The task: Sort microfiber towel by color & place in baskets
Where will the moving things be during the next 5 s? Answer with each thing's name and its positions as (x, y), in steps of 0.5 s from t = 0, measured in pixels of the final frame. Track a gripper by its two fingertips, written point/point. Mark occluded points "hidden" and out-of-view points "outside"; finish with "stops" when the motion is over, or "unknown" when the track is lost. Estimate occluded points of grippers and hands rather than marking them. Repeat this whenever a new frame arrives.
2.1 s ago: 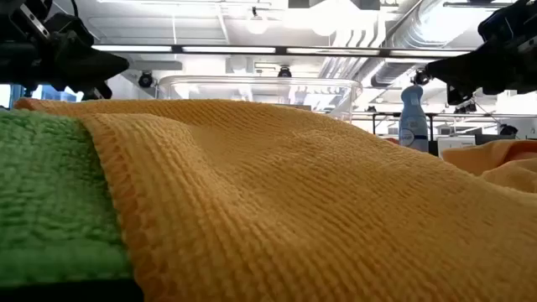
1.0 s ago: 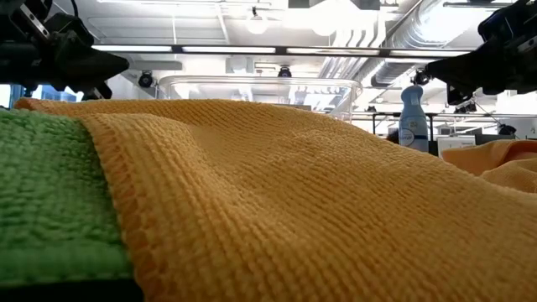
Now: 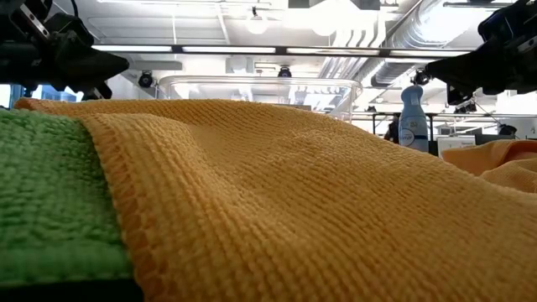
dark orange microfiber towel: (499, 164) (499, 164) (499, 164) (499, 164) (499, 164) (499, 164) (499, 164) (499, 164) (499, 164) (499, 166) (486, 148)
light orange microfiber towel: (510, 179) (510, 179) (510, 179) (510, 179) (510, 179) (510, 179) (510, 179) (510, 179) (510, 179) (510, 179) (498, 160)
robot's right gripper: (427, 70)/(427, 71) (427, 71)/(427, 71) (427, 70)/(427, 70) (427, 70)/(427, 71) (426, 72)/(426, 72) (413, 48)/(413, 48) (433, 59)/(433, 59) (481, 98)/(489, 98) (490, 139)/(493, 140) (499, 150)/(497, 152) (508, 162)/(508, 162)

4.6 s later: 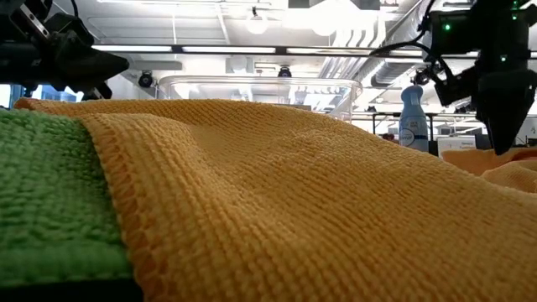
dark orange microfiber towel: (499, 167) (483, 143) (469, 122) (466, 112) (462, 101) (483, 139) (499, 169) stops
light orange microfiber towel: (510, 179) (495, 155) (481, 133) (475, 120) (469, 107) (475, 145) (480, 174) stops
robot's right gripper: (500, 156)/(498, 158) (508, 152)/(508, 152) (450, 54)/(450, 55) (444, 34)/(444, 35) (444, 34)/(444, 35) (446, 35)/(448, 39) (437, 60)/(438, 64) (484, 129)/(486, 130) (492, 149)/(495, 151) (487, 150)/(488, 151) (478, 151)/(478, 152)

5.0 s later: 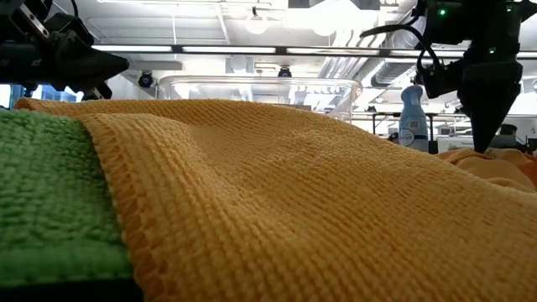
dark orange microfiber towel: (499, 169) (499, 169) (499, 169) (485, 153) (453, 102) (364, 55) (284, 42) (278, 60) hidden hidden hidden
robot's right gripper: (478, 151)/(478, 152) (470, 162)/(468, 161) (461, 160)/(461, 160) (448, 124)/(448, 124) outside outside outside outside (260, 68)/(260, 68) (261, 107)/(268, 108) (265, 85)/(279, 87)

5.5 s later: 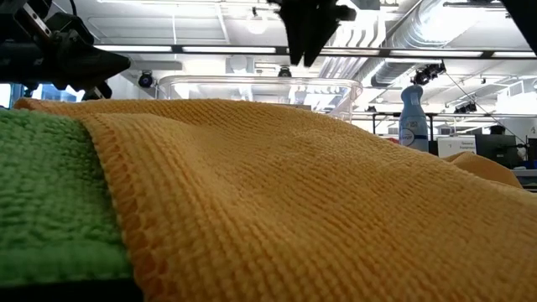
orange microfiber towel: hidden hidden hidden hidden hidden hidden hidden (136, 113) (148, 84) (175, 39) (239, 23)
robot's left gripper: (130, 65)/(130, 65) (131, 59)/(131, 59) (134, 54)/(134, 54) (135, 96)/(135, 96) (127, 128)/(130, 128) (113, 151)/(126, 154) (96, 169)/(106, 176) (106, 118)/(106, 118) (135, 2)/(135, 2) outside outside
robot's right gripper: (298, 64)/(308, 66) (319, 27)/(319, 27) (380, 47)/(380, 47) (418, 56)/(418, 56) (428, 56)/(428, 56) (437, 61)/(437, 61) (436, 60)/(436, 60) (433, 60)/(433, 60) (428, 59)/(428, 59) stops

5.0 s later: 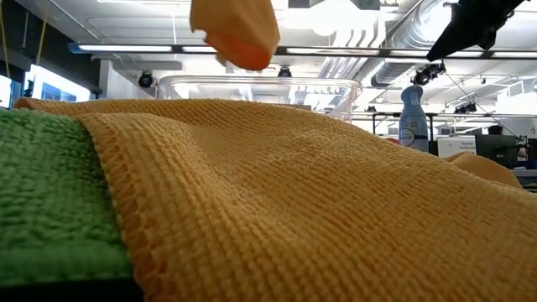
orange microfiber towel: (237, 21) (271, 50) (268, 74) (278, 91) (284, 102) hidden hidden hidden hidden hidden hidden
robot's left gripper: outside outside outside (277, 50)/(277, 50) (258, 92)/(258, 92) (272, 118)/(272, 118) (284, 163)/(284, 163) (275, 179)/(289, 178) (265, 123)/(282, 121) (257, 76)/(271, 72) (254, 74)/(254, 74)
robot's right gripper: (428, 59)/(428, 59) (427, 60)/(427, 60) (424, 62)/(424, 62) (427, 67)/(427, 67) (461, 78)/(461, 78) (467, 70)/(467, 70) (467, 71)/(467, 71) (468, 72)/(468, 72) (468, 72)/(468, 72) (463, 66)/(462, 66) (427, 40)/(427, 40)

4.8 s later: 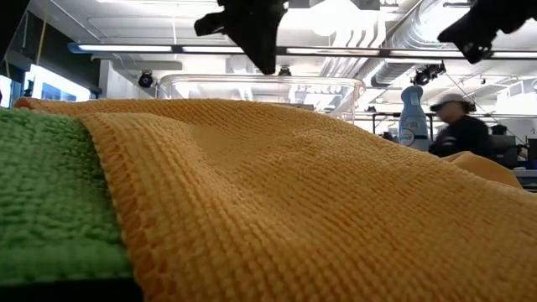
green microfiber towel: hidden hidden hidden hidden hidden hidden hidden hidden (302, 91) (359, 51) (404, 18)
robot's left gripper: (267, 74)/(269, 73) (233, 61)/(233, 61) (173, 61)/(173, 61) (158, 51)/(158, 51) (152, 58)/(152, 58) (152, 58)/(152, 58) (152, 58)/(152, 58) (152, 57)/(152, 57) (156, 53)/(156, 53) stops
robot's right gripper: (439, 41)/(439, 41) (378, 41)/(378, 41) (304, 77)/(304, 77) (282, 126)/(289, 129) (284, 154)/(297, 158) (286, 164)/(299, 167) (288, 159)/(289, 160) (292, 83)/(293, 83) (294, 58)/(294, 58) outside outside

